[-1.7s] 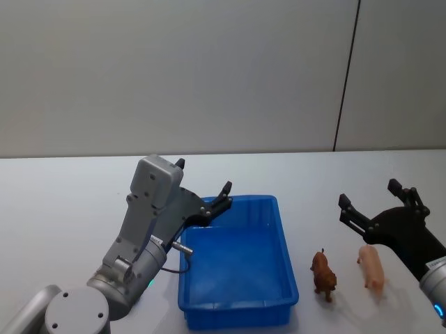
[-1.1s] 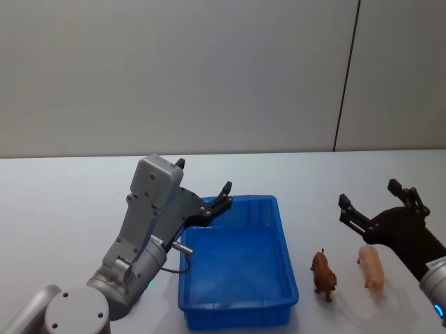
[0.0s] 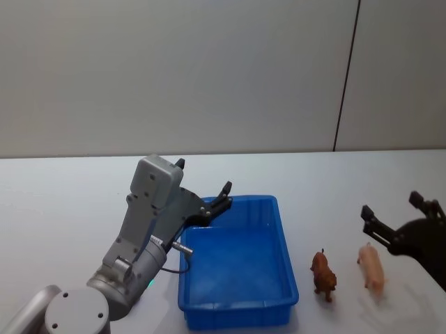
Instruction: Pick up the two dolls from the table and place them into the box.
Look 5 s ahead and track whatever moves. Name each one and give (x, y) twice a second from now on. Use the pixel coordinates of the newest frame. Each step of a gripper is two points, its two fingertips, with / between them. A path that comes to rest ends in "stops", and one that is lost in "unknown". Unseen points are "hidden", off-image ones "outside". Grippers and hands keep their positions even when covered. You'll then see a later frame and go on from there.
pink toy pig: (371, 268) (371, 268) (371, 268) (371, 268) (371, 268) (372, 264) (370, 250) (351, 217) (297, 202) (258, 233) (249, 257)
robot's right gripper: (365, 212)/(411, 198) (375, 240)/(419, 227) (364, 262)/(406, 247) (352, 276)/(392, 260) (350, 283)/(390, 269) (359, 280)/(382, 273) (368, 263)/(383, 258) (348, 230)/(363, 223) (298, 213)/(312, 205) (242, 217)/(260, 204) (228, 225)/(260, 201)

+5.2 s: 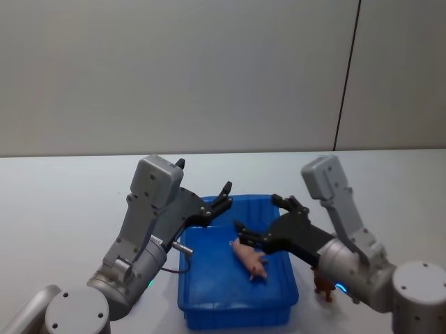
brown toy lion: (323, 275) (323, 275) (323, 275) (323, 275) (323, 275) (324, 274) (312, 253) (298, 228) (283, 203) (216, 250) (213, 249)
robot's right gripper: (237, 225)/(272, 200) (273, 238)/(311, 214) (299, 256)/(338, 234) (306, 274)/(344, 253) (309, 287)/(346, 267) (314, 286)/(337, 274) (320, 273)/(336, 264) (313, 238)/(331, 228) (276, 217)/(292, 206) (244, 229)/(274, 207) (282, 234)/(318, 209)

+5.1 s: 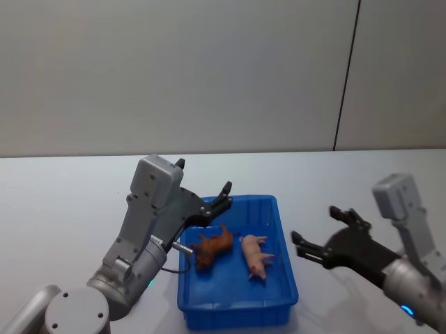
round blue toy: (127, 292) (127, 292) (127, 292) (127, 292) (127, 292) (127, 292) (127, 292) (127, 292) (127, 292) (128, 291) (134, 281)
robot's left gripper: (186, 174)/(228, 196) (183, 174)/(225, 197) (154, 188)/(197, 209) (127, 216)/(169, 235) (107, 247)/(149, 263) (97, 271)/(138, 287) (107, 283)/(146, 302) (109, 282)/(147, 300) (106, 284)/(145, 302) (117, 293)/(145, 307) (125, 285)/(145, 295)
robot's right gripper: (294, 237)/(330, 212) (321, 245)/(358, 221) (328, 248)/(366, 223) (331, 249)/(368, 224) stops

